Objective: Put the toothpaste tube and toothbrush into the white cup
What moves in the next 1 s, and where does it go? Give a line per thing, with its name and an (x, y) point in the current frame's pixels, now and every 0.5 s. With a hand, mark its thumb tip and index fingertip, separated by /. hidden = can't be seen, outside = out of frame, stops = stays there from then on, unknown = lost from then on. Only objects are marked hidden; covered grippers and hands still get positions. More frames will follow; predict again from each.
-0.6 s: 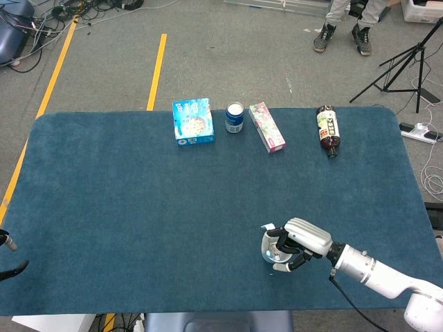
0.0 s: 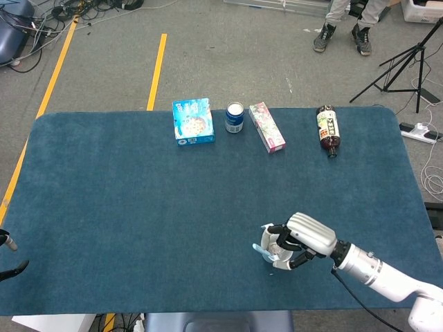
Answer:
light blue toothbrush: (264, 252) (264, 232) (264, 232)
right robot hand: (274, 264)/(264, 248) (287, 254)/(271, 239) (302, 245)/(295, 228)

